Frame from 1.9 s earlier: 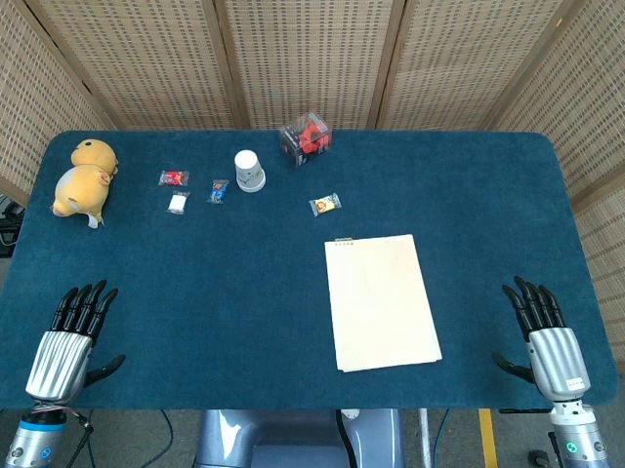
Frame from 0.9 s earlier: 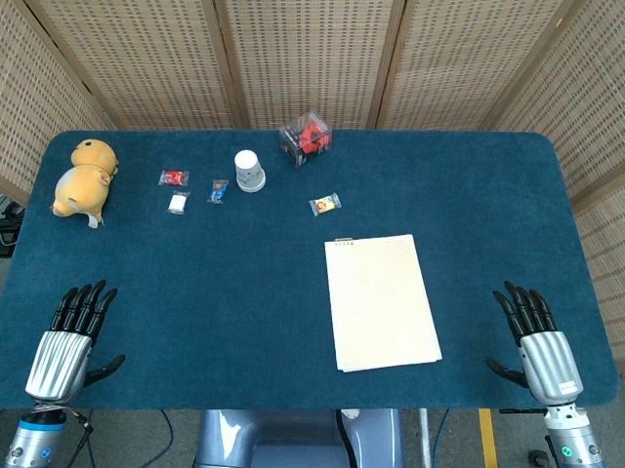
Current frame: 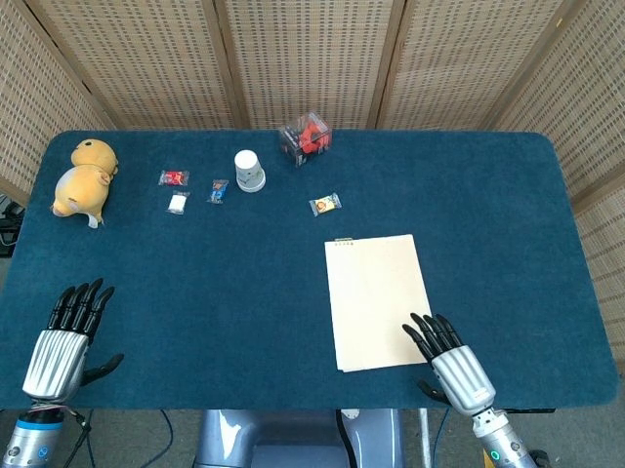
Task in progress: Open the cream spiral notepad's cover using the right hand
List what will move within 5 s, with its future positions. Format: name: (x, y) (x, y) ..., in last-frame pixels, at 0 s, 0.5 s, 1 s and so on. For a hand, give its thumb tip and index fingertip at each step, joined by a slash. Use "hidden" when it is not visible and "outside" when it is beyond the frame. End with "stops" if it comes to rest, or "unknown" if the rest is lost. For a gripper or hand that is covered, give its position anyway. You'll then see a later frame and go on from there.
cream spiral notepad: (380, 302) (380, 302) (380, 302) (380, 302) (377, 297) (372, 282) (371, 282) (371, 282) (371, 282) (371, 283) (375, 291)
right robot hand: (418, 381)/(402, 326) (410, 372)/(396, 321) (405, 371)/(391, 321) (403, 366)/(391, 318) (399, 358)/(388, 313) (395, 340)/(383, 301) (393, 335)/(379, 287) (390, 333)/(372, 281) (388, 327)/(369, 281) (391, 319)/(384, 296) (399, 328)/(393, 308)

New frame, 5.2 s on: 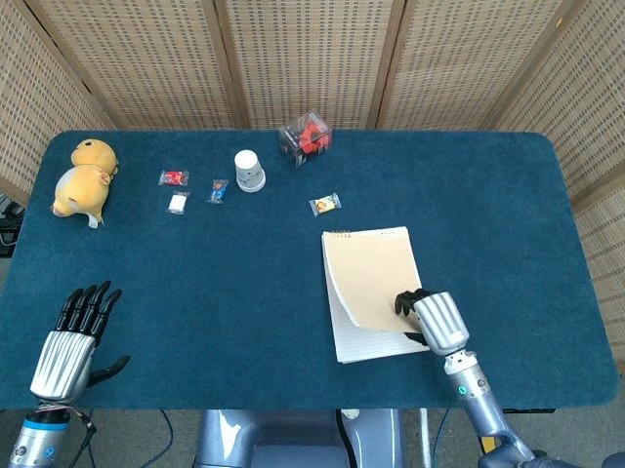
cream spiral notepad: (377, 294) (386, 315) (396, 335) (404, 346) (413, 353) (411, 352) (403, 346) (399, 340) (396, 336) (391, 329) (381, 315)
right robot hand: (403, 332)/(397, 313) (419, 360)/(410, 338) (436, 386)/(424, 362) (448, 398)/(434, 372) (455, 404)/(443, 378) (446, 384)/(435, 360) (430, 342)/(418, 317) (410, 313)/(398, 290) (395, 283)/(384, 261) (374, 262)/(365, 246) (352, 248)/(339, 226)

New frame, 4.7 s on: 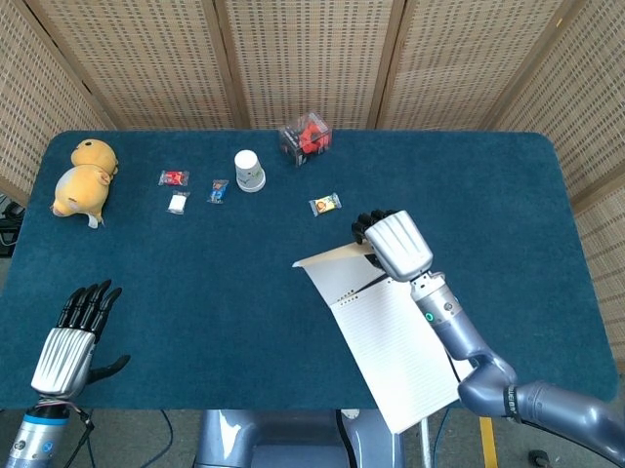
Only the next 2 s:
cream spiral notepad: (389, 327) (376, 310) (371, 300) stops
right robot hand: (365, 255)/(358, 242) (345, 245)/(330, 218) (341, 241)/(317, 191) (365, 257)/(341, 196) (424, 296)/(414, 231)

